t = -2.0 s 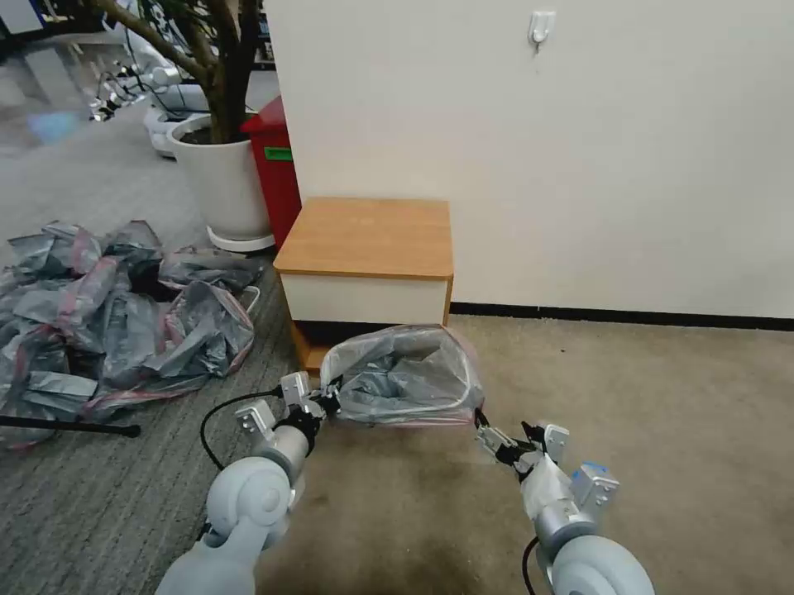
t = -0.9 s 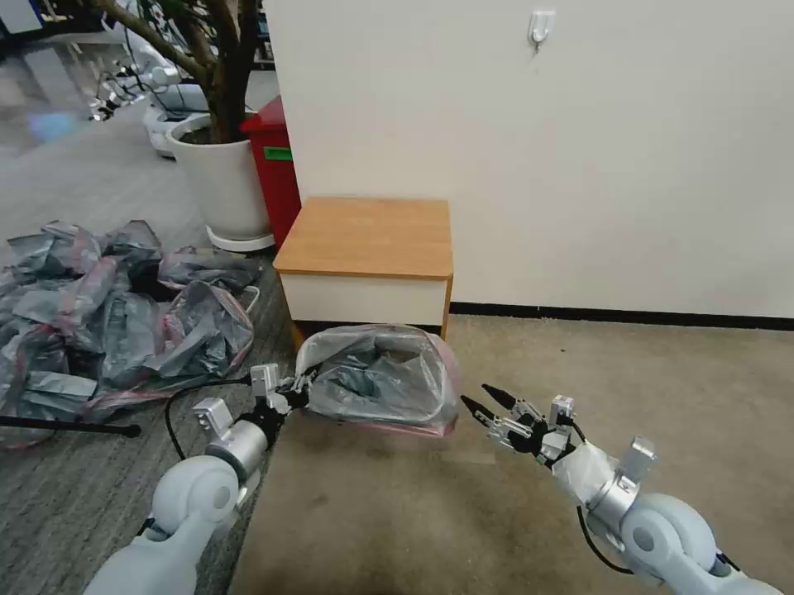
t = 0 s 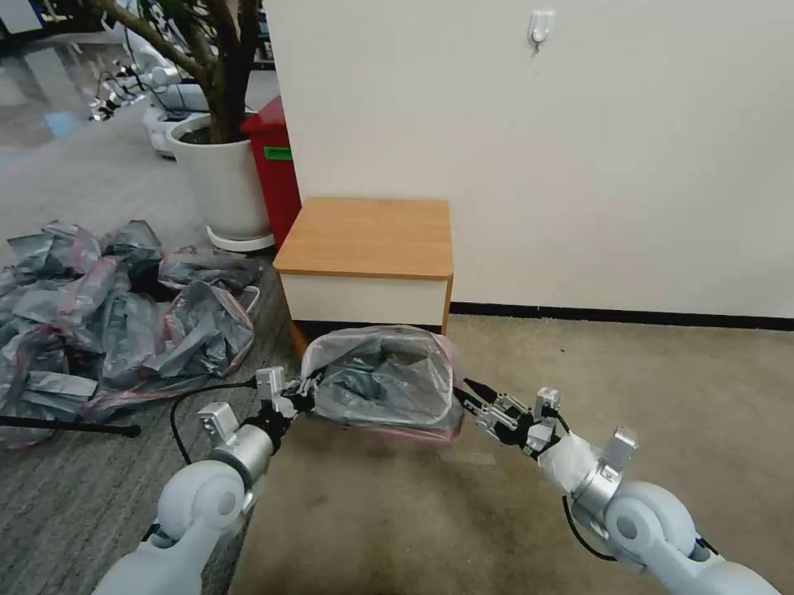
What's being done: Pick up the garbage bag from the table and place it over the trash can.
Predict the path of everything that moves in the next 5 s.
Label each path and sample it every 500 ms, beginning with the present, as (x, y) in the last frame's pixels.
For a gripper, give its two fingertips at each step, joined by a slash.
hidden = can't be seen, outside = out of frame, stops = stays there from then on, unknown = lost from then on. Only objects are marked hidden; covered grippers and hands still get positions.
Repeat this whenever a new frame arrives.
gray garbage bag: (383, 382) (387, 381) (390, 387) (392, 391) (394, 395) (395, 396) (396, 398) (389, 390) (390, 394) (393, 402) (399, 414)
pale green trash can: (381, 384) (385, 384) (387, 390) (391, 395) (395, 399) (396, 401) (397, 403) (390, 395) (391, 399) (394, 407) (402, 419)
robot's left gripper: (325, 366)/(326, 366) (329, 369)/(330, 369) (332, 374)/(333, 374) (333, 376)/(334, 376) (337, 381)/(339, 380) (343, 393)/(345, 393) (340, 389)/(341, 388) (332, 382)/(334, 381) (323, 379)/(324, 379) (325, 375)/(327, 376) (342, 388)/(344, 389)
robot's right gripper: (470, 383)/(455, 391) (467, 383)/(458, 388) (466, 384)/(463, 385) (470, 387)/(470, 387) (470, 390)/(469, 390) (470, 392)/(470, 392) (488, 393)/(488, 393) (540, 365)/(529, 369) (492, 347)/(469, 372) (443, 413)/(443, 413) (428, 430)/(428, 431)

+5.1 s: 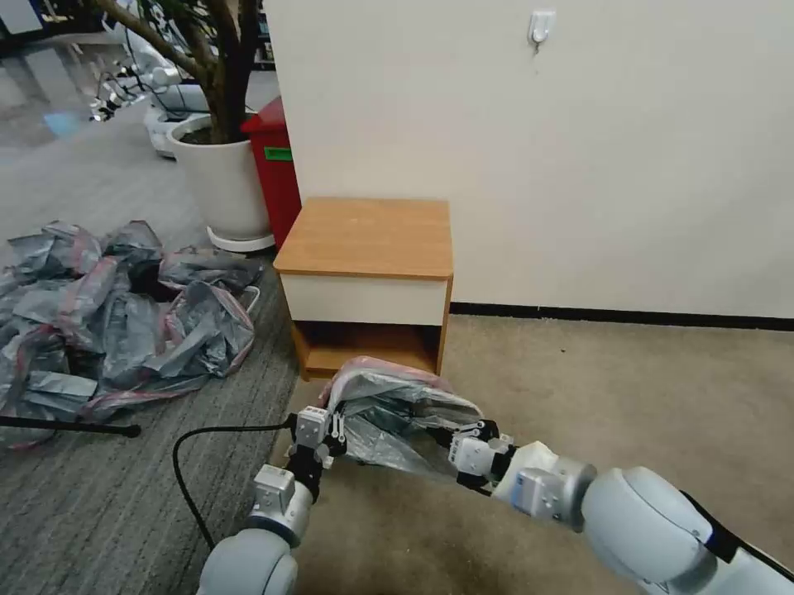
gray garbage bag: (402, 418) (412, 422) (419, 425) (424, 428) (430, 430) (434, 432) (437, 436) stops
pale green trash can: (404, 423) (414, 428) (421, 432) (427, 434) (432, 437) (436, 439) stops
robot's left gripper: (344, 391)/(346, 391) (354, 394)/(355, 394) (364, 396)/(365, 396) (367, 396)/(369, 396) (377, 399)/(379, 399) (382, 402)/(384, 403) (386, 405)/(387, 405) (389, 406)/(390, 406) (391, 407)/(392, 408) (390, 407)/(391, 408) (383, 407)/(385, 407)
robot's right gripper: (430, 430)/(430, 430) (412, 430)/(412, 430) (410, 419)/(410, 420) (413, 421)/(413, 421) (413, 425)/(413, 425) (417, 430)/(417, 430) (420, 430)/(420, 430) (429, 432)/(429, 432) stops

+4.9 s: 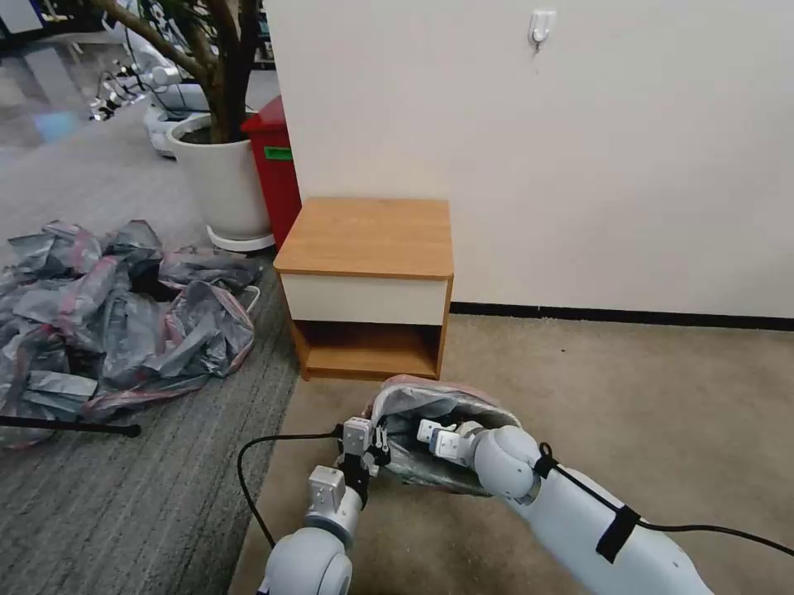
gray garbage bag: (442, 435) (432, 431) (423, 426) (427, 436) (431, 444) (436, 442) (441, 441) stops
pale green trash can: (443, 440) (433, 435) (423, 430) (427, 440) (431, 449) (436, 450) (441, 451) stops
robot's left gripper: (385, 407)/(386, 407) (380, 407)/(381, 407) (363, 409)/(365, 409) (366, 426)/(367, 425) (371, 441)/(372, 440) (368, 449)/(375, 447) (360, 445)/(391, 437) (351, 437)/(395, 425) (284, 371)/(337, 367) (207, 378)/(273, 373) (231, 397)/(292, 392)
robot's right gripper: (430, 427)/(430, 427) (426, 424)/(426, 424) (451, 416)/(451, 416) (501, 312)/(500, 312) (544, 305)/(522, 311) (567, 313)/(511, 325) (576, 320)/(511, 333) (577, 322)/(512, 334) (591, 322)/(524, 333) (599, 347)/(531, 354) (592, 370)/(531, 379)

